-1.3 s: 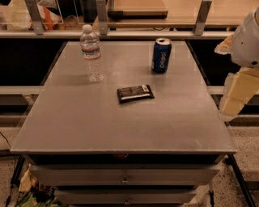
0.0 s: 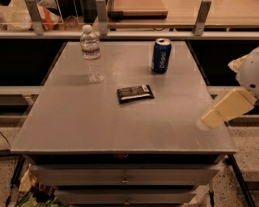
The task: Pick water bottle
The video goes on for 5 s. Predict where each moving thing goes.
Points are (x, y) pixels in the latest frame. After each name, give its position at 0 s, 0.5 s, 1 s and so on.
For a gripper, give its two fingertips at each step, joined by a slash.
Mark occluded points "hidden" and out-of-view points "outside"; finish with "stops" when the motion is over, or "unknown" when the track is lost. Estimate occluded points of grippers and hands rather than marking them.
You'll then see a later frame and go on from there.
robot gripper with yellow fingers: (200, 125)/(230, 65) (185, 120)/(222, 65) (174, 101)/(218, 53) (165, 80)/(212, 38) (158, 70)/(198, 30) (158, 70)/(197, 29) (150, 70)/(190, 31) (134, 71)/(175, 35) (113, 78)/(153, 41) (98, 78)/(140, 41) (86, 76)/(129, 42)

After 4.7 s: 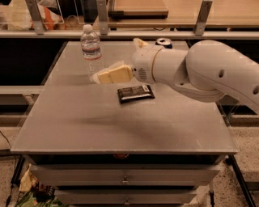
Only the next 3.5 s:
clear plastic water bottle: (92, 55) (92, 55) (92, 55) (92, 55) (92, 55) (92, 55) (93, 53) (91, 41)
robot gripper with yellow fingers: (93, 78)/(136, 40) (82, 76)/(126, 43) (74, 75)/(118, 46) (70, 73)/(114, 47) (72, 69)/(115, 45) (73, 62)/(110, 43) (79, 53)/(100, 44) (78, 41)/(98, 33)

